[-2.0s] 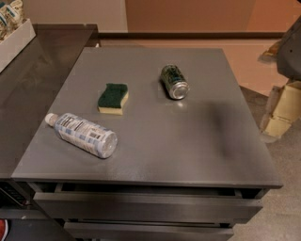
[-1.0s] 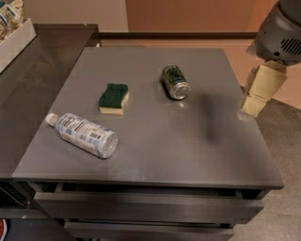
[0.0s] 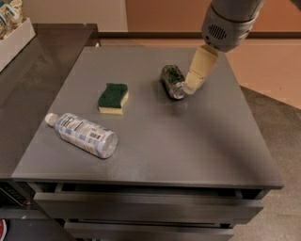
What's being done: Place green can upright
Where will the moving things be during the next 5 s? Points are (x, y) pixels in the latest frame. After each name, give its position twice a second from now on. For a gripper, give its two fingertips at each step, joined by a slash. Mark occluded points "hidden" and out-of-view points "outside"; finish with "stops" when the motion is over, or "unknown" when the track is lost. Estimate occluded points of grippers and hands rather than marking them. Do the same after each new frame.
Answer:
robot gripper: (187, 92)/(219, 46) (170, 80)/(222, 48) (158, 72)/(219, 50) (153, 67)/(215, 52) (152, 66)/(214, 54) (160, 81)/(217, 67) (160, 85)/(216, 70) (156, 82)/(209, 67) (152, 81)/(205, 67) (148, 81)/(201, 69) (151, 83)/(195, 75)

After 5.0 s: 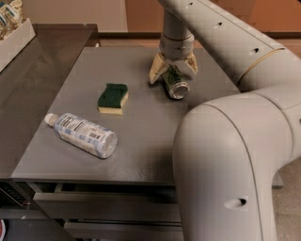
green can: (175, 82) (178, 82) (178, 76) (176, 70) (175, 64) (174, 58) (173, 53) (177, 55) (180, 57) (183, 60) (188, 63)
robot gripper: (151, 83)/(195, 75) (161, 82)/(190, 76) (163, 76)/(187, 71) (161, 68)/(183, 62) (160, 60)/(179, 54) (159, 53)/(174, 46) (159, 48)/(171, 40) (163, 49)/(174, 40) (167, 51)/(177, 41) (171, 55)/(180, 43) (175, 60)/(185, 47)

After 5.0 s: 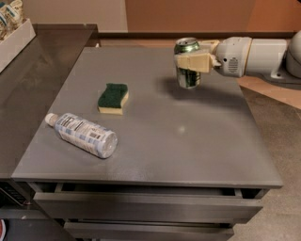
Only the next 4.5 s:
green can: (188, 63) (187, 63) (184, 62) (182, 62) (182, 67) (183, 72) (184, 77) (184, 79) (185, 83) (188, 88)
robot gripper: (175, 60)/(185, 47) (174, 60)/(184, 46) (172, 61)/(182, 46) (171, 63)/(181, 47) (172, 67)/(182, 51) (173, 71)/(184, 56) (174, 75)/(185, 61) (174, 77)/(186, 63) (175, 82)/(186, 66) (176, 96)/(194, 63)

